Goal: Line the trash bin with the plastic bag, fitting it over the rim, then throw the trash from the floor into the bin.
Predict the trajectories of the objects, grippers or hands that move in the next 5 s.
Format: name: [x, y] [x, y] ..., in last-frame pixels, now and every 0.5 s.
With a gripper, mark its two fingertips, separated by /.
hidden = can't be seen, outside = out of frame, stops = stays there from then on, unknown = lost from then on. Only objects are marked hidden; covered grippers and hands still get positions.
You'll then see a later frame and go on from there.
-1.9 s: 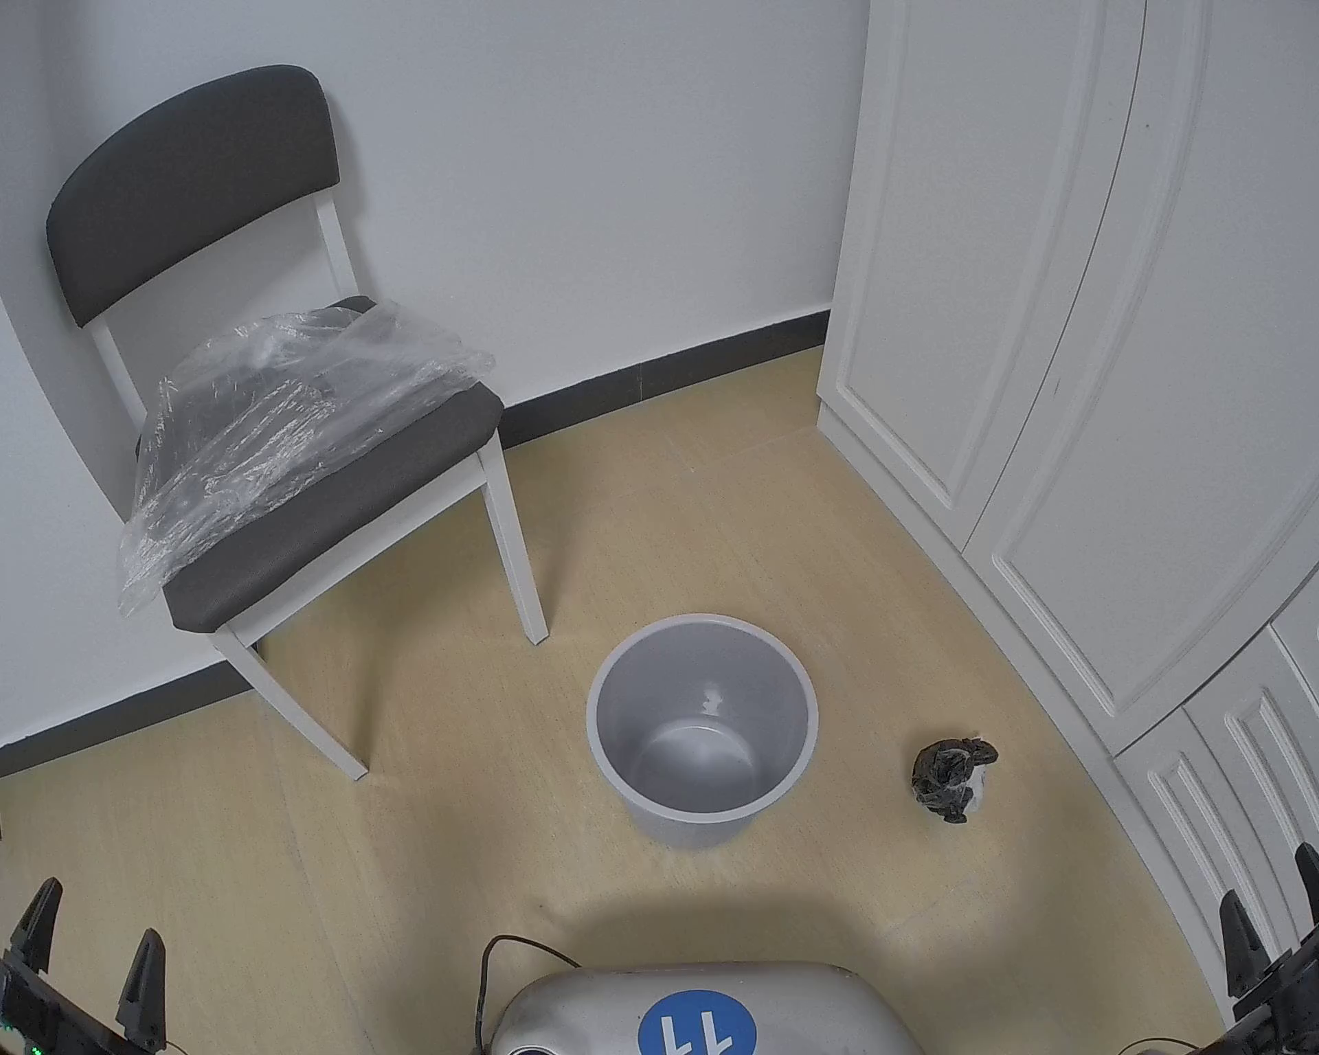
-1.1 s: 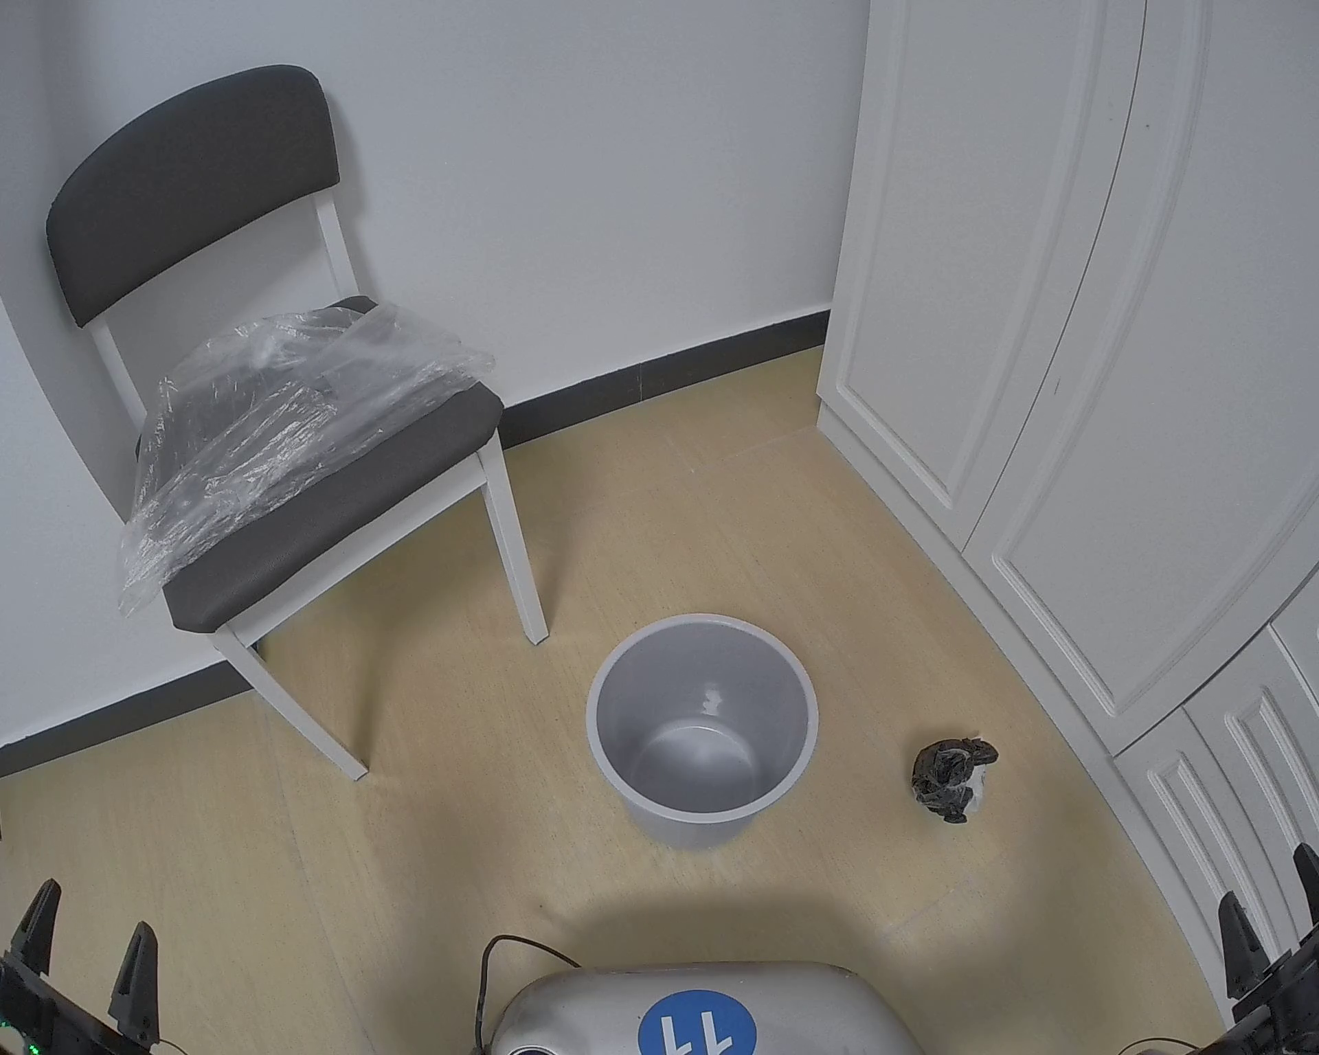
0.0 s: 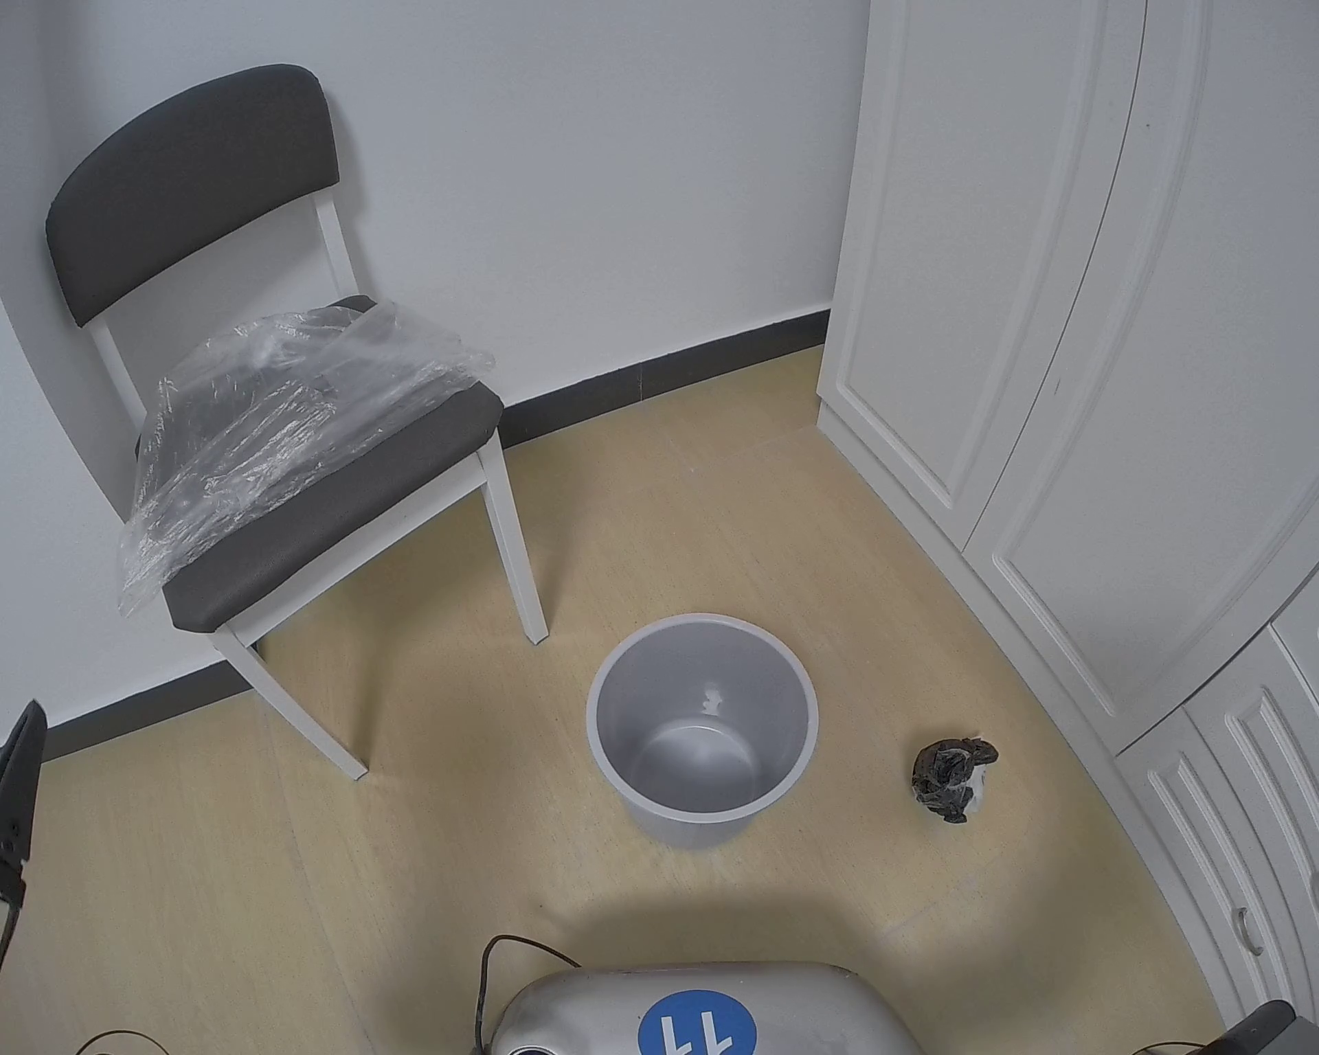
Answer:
clear plastic bag: [289, 418] [289, 418] [289, 418] [289, 418] [289, 418] [303, 398] [305, 400] [307, 398] [307, 398] [312, 393] [320, 380]
robot's left gripper: outside/[37, 706] [17, 620]/[111, 638] [34, 556]/[125, 578] [60, 580]/[145, 607] [57, 593]/[134, 615] [58, 545]/[130, 541] [46, 475]/[115, 446] [108, 513]/[183, 499] [172, 510]/[257, 542] [201, 465]/[282, 492] [165, 402]/[244, 415]
robot's right gripper: outside [1314, 515]/outside [1299, 520]/outside [1297, 521]/outside [1297, 523]/outside [1297, 522]/outside [1297, 523]/outside [1292, 535]/outside [1286, 551]/outside [1274, 563]/[1313, 578] [1273, 563]/[1312, 577]

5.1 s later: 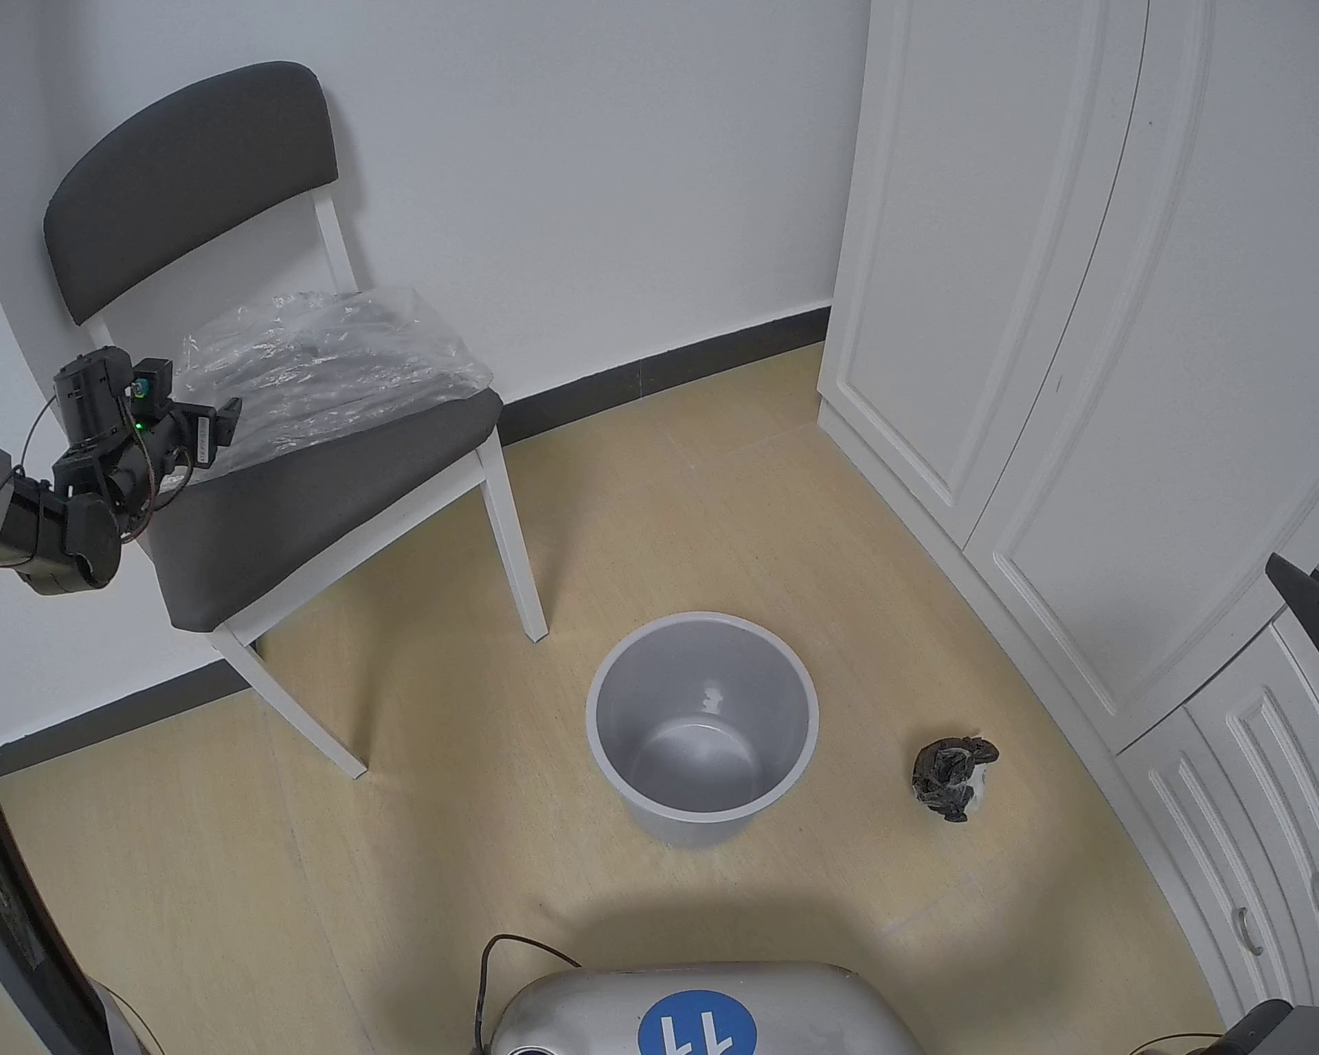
clear plastic bag: [321, 377] [315, 387] [312, 389] [309, 389] [307, 390] [307, 392] [307, 394] [354, 383] [401, 373] [496, 354] [584, 325]
robot's left gripper: [154, 394]/[232, 403] [146, 395]/[225, 400] [151, 445]/[228, 452] [145, 481]/[219, 489] [150, 466]/[225, 474] [204, 445]/[218, 446] [208, 427]/[212, 427] [255, 279]/[260, 278] [353, 154]/[359, 152] [460, 76]/[468, 73] [493, 57]/[501, 54]
robot's right gripper: [1274, 562]/[1313, 577] [1273, 563]/[1312, 578] [1275, 563]/[1314, 577] [1279, 561]/[1317, 575] [1282, 557]/outside [1286, 555]/outside [1288, 553]/outside [1280, 535]/[1316, 560] [1165, 560]/[1202, 605] [974, 739]/[1047, 737] [740, 785]/[859, 769]

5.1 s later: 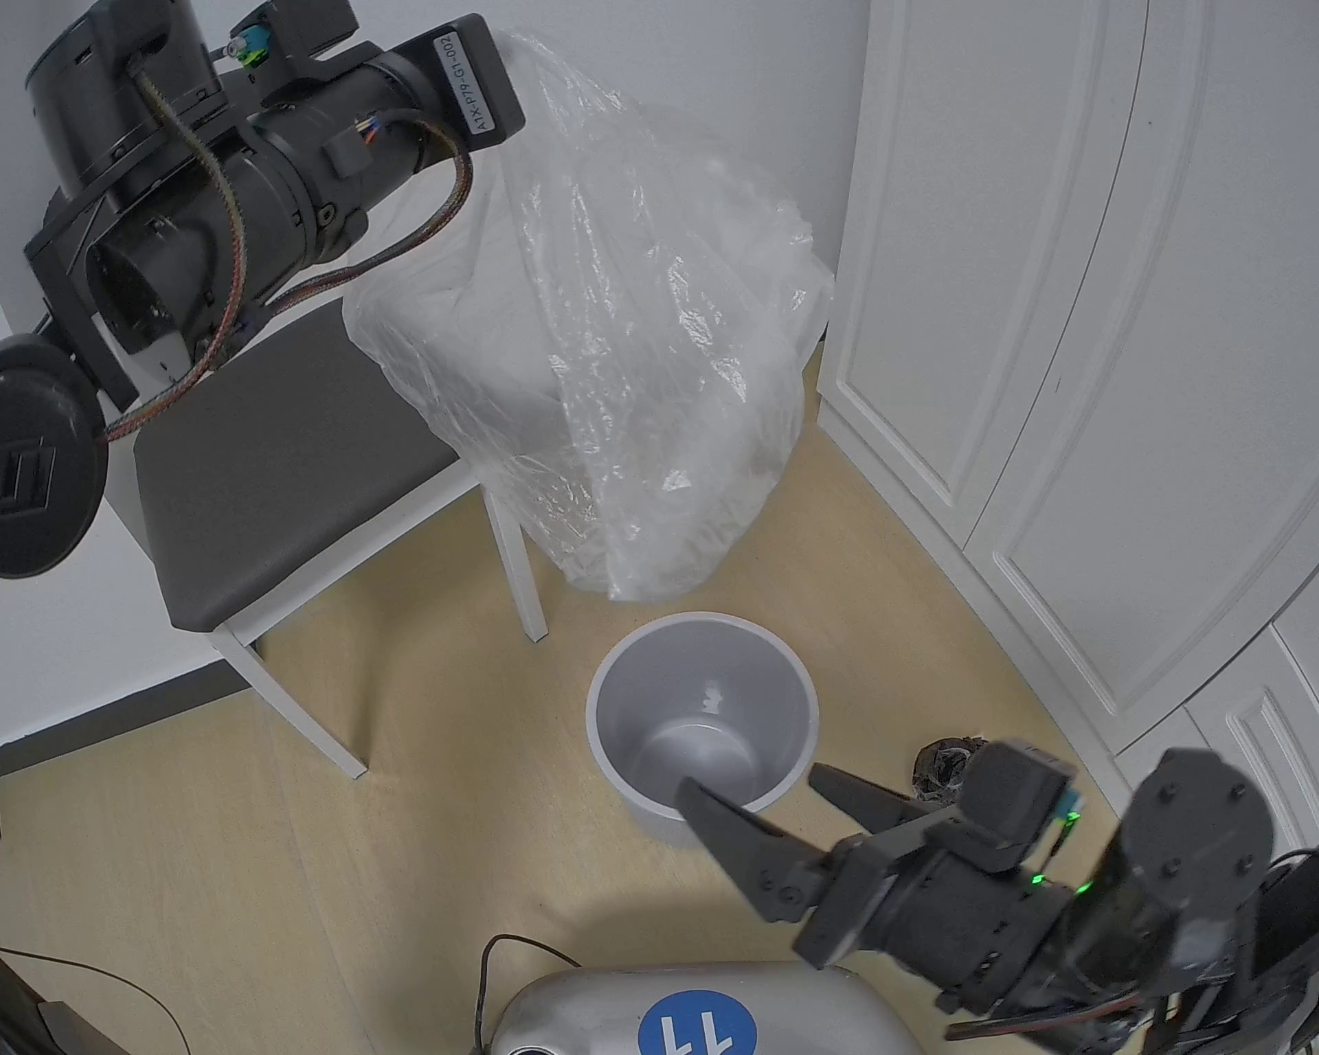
clear plastic bag: [598, 319] [550, 358] [564, 362] [552, 378] [532, 398] [541, 406] [590, 479] [639, 552] [686, 621] [728, 677] [741, 695]
robot's left gripper: [497, 56]/[505, 53] [531, 57]/[540, 54] [501, 97]/[510, 94] [472, 81]/[481, 77] [484, 70]/[495, 65] [460, 86]/[469, 81] [450, 98]/[460, 94] [427, 328]/[436, 326] [404, 651]/[411, 653] [482, 731]/[488, 733] [488, 728]/[494, 729]
robot's right gripper: [688, 788]/[814, 773] [500, 706]/[636, 707] [662, 523]/[771, 565] [621, 717]/[739, 722] [560, 577]/[664, 609] [592, 618]/[692, 646] [637, 602]/[702, 623] [754, 602]/[760, 604] [912, 586]/[917, 588] [924, 590]/[929, 591] [939, 594]/[944, 595]

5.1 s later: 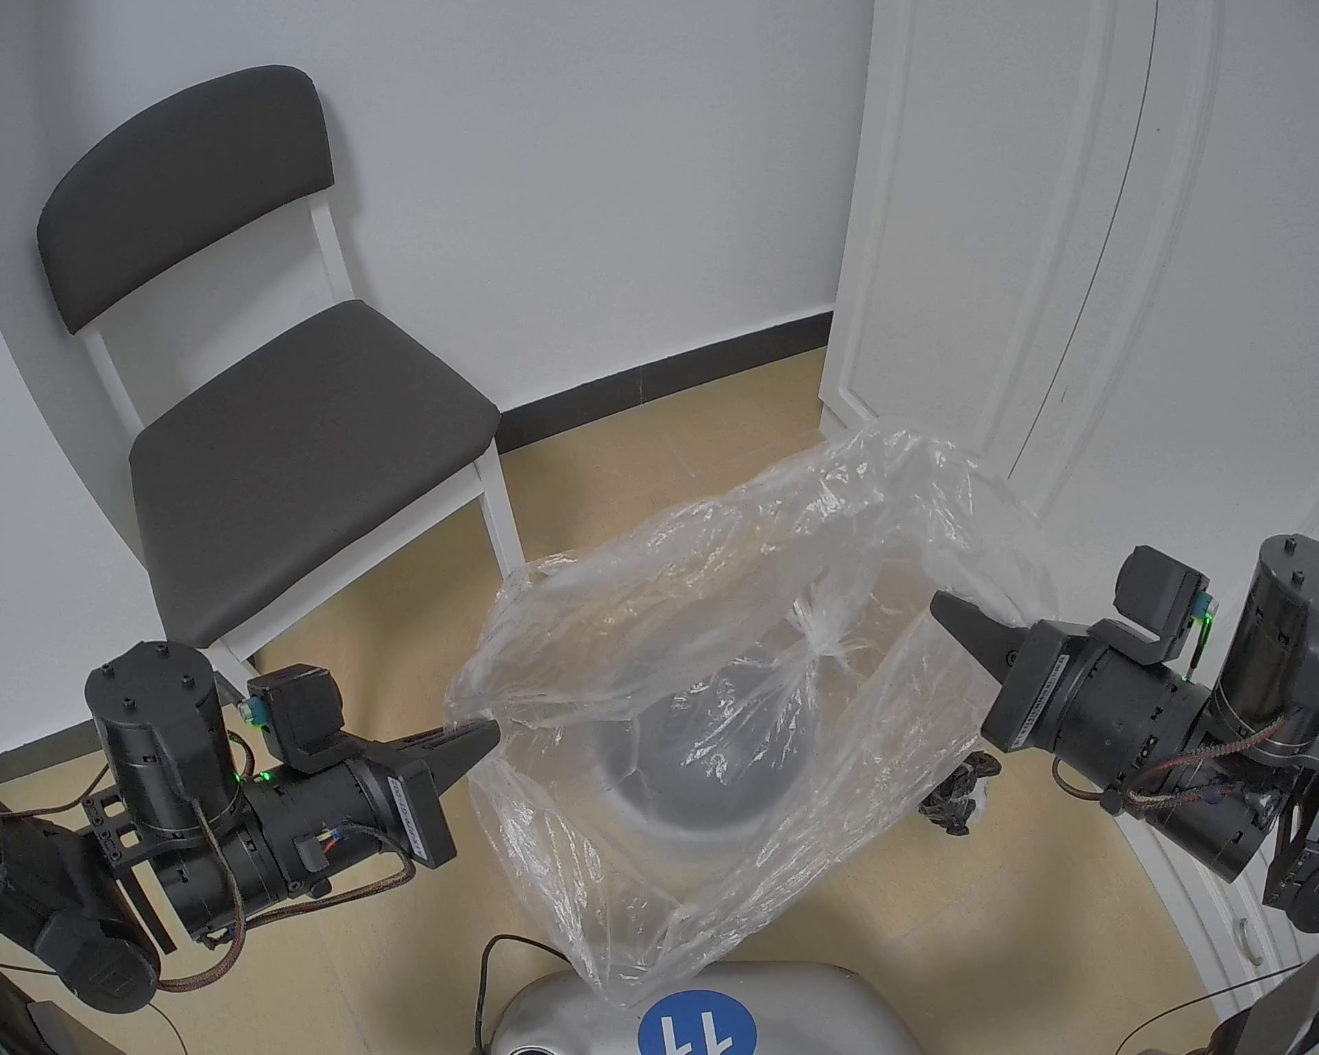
clear plastic bag: [742, 697] [734, 703] [740, 703] [747, 704] [755, 709] [766, 733] [759, 737] [739, 730] [719, 722] [713, 709] [715, 692]
robot's left gripper: [487, 727]/[493, 728] [478, 737]/[484, 739] [483, 747]/[489, 749] [488, 743]/[494, 745] [498, 748]/[504, 750] [525, 802]/[530, 805] [583, 895]/[589, 897] [562, 871]/[613, 878] [522, 851]/[619, 855] [493, 845]/[586, 844] [498, 824]/[588, 814]
robot's right gripper: [939, 602]/[944, 602] [934, 619]/[939, 619] [932, 621]/[937, 621] [933, 619]/[938, 619] [933, 619]/[938, 619] [929, 620]/[934, 620] [900, 639]/[905, 638] [837, 616]/[844, 614] [816, 614]/[823, 611] [844, 555]/[852, 552] [844, 551]/[851, 548]

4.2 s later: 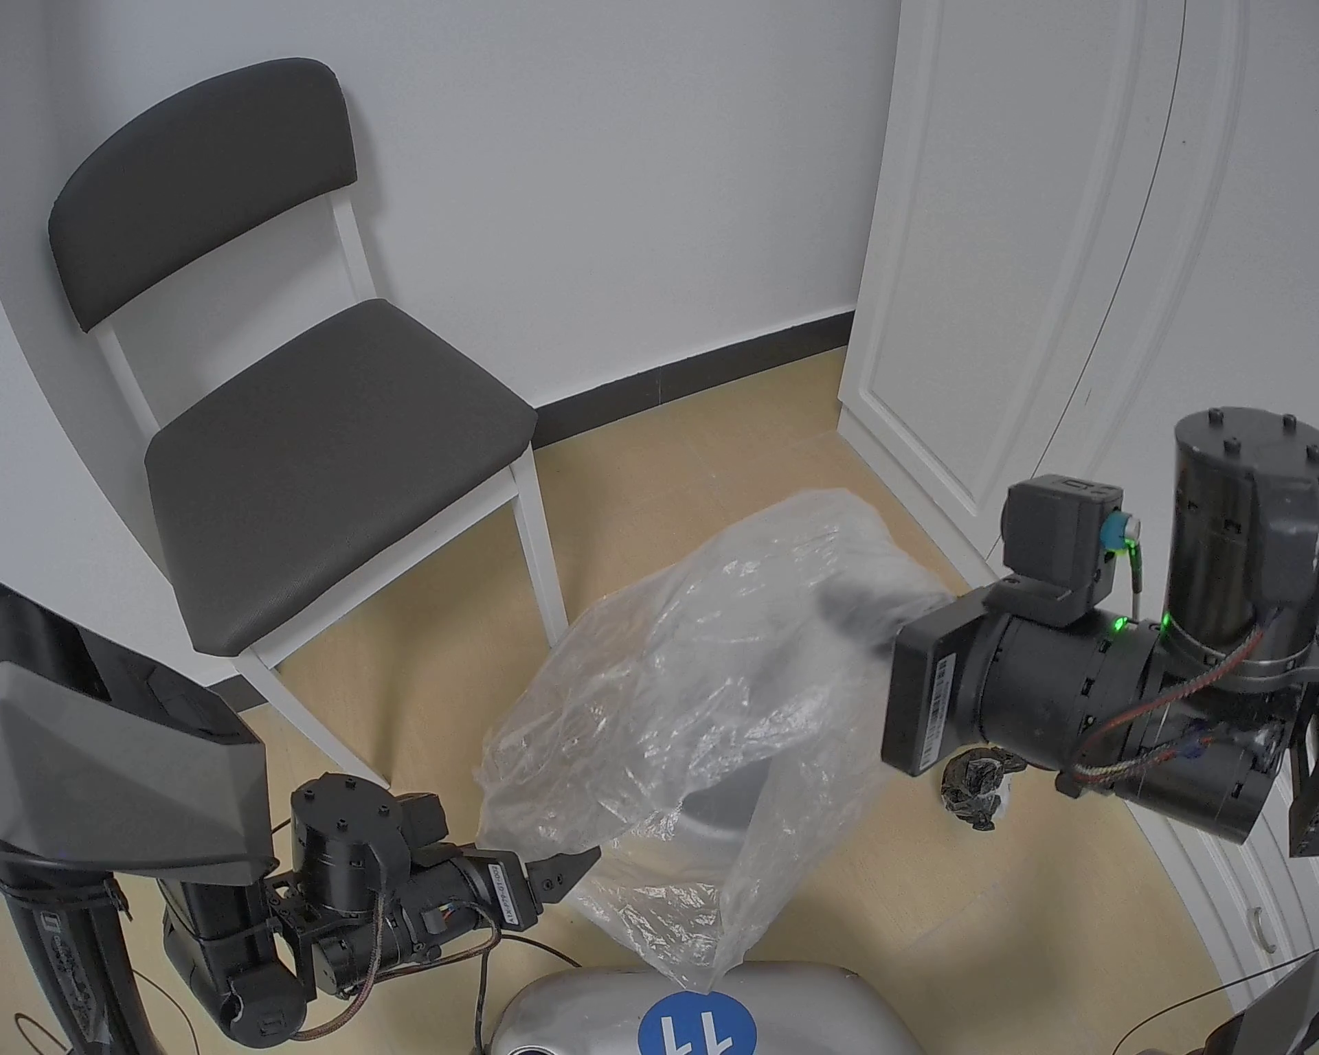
clear plastic bag: [711, 719] [714, 702] [716, 685] [707, 676] [730, 701] [773, 715] [773, 678] [786, 693] [800, 703] [812, 707] [795, 720]
robot's left gripper: [499, 846]/[594, 847] [493, 835]/[585, 831] [500, 819]/[589, 808] [535, 815]/[552, 813] [529, 793]/[534, 792] [531, 698]/[537, 698] [469, 656]/[475, 656] [468, 659]/[474, 660] [525, 626]/[531, 627] [573, 611]/[578, 612] [653, 649]/[659, 651]
robot's right gripper: [826, 598]/[834, 596] [848, 546]/[856, 544] [842, 551]/[849, 549] [841, 551]/[848, 549] [919, 607]/[925, 606] [1018, 664]/[1022, 663] [1074, 662]/[1078, 662] [1073, 678]/[1078, 677] [1070, 690]/[1074, 689] [1056, 674]/[1061, 673] [910, 661]/[915, 660]

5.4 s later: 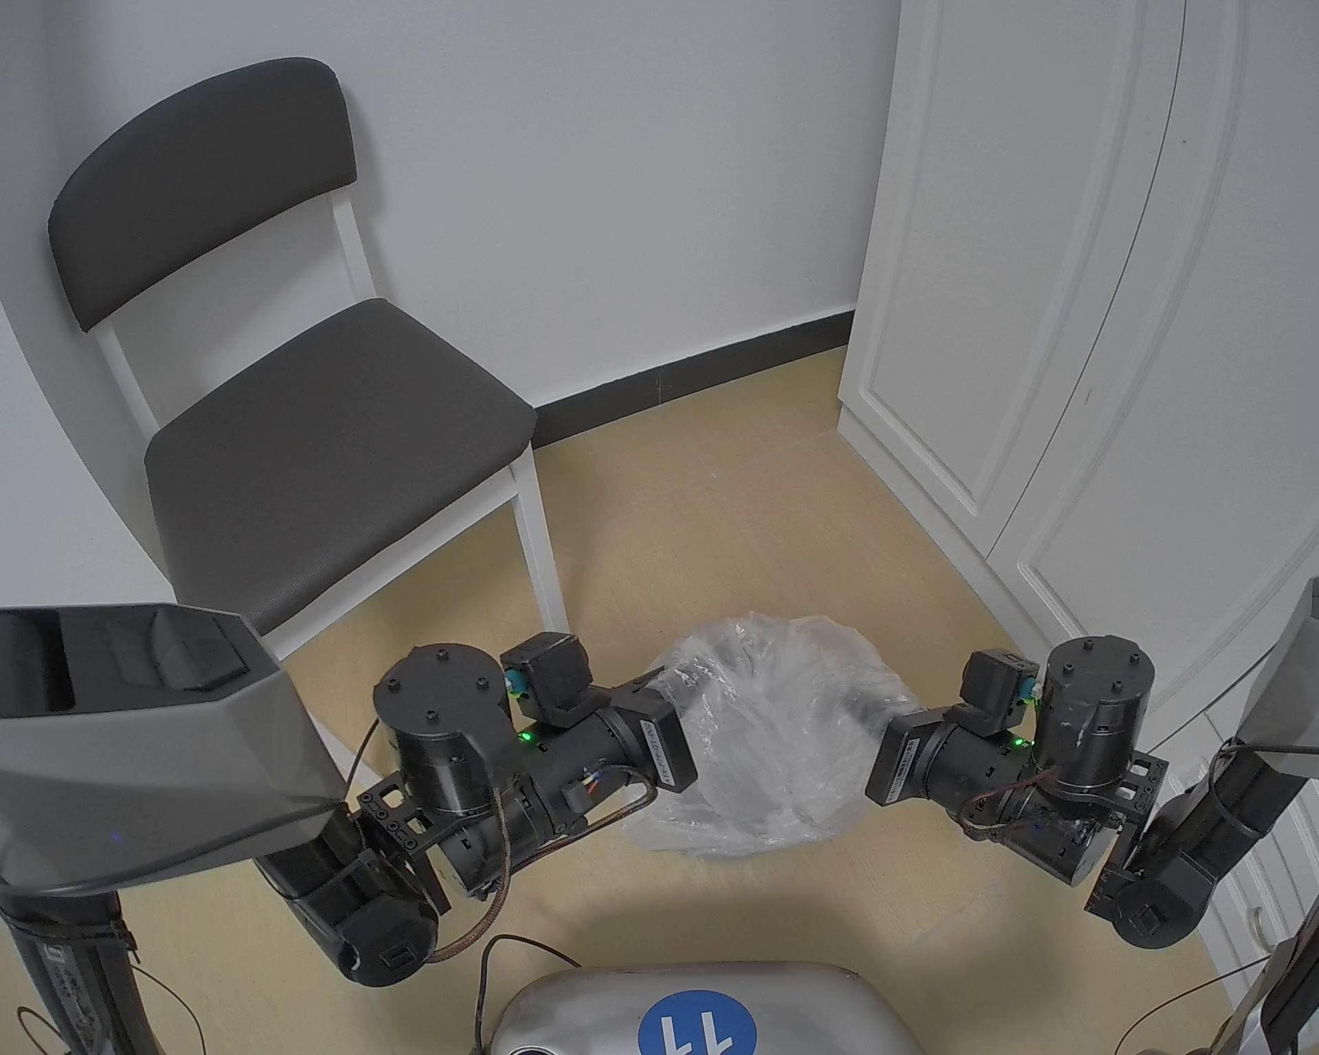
clear plastic bag: [758, 734] [748, 742] [754, 736] [761, 729] [767, 723] [754, 742] [752, 762] [752, 779] [746, 777] [740, 776] [734, 775]
robot's left gripper: [701, 661]/[707, 662] [697, 668]/[702, 668] [696, 652]/[701, 652] [694, 624]/[699, 623] [650, 626]/[655, 624] [577, 663]/[582, 663] [557, 711]/[562, 711] [542, 742]/[547, 743] [537, 743]/[542, 744] [550, 748]/[555, 748] [560, 727]/[565, 727]
robot's right gripper: [849, 696]/[853, 695] [825, 709]/[830, 709] [868, 709]/[872, 710] [899, 694]/[903, 695] [902, 693]/[906, 693] [919, 724]/[923, 724] [927, 776]/[931, 776] [942, 800]/[946, 798] [956, 823]/[960, 821] [927, 807]/[931, 806] [892, 804]/[897, 803]

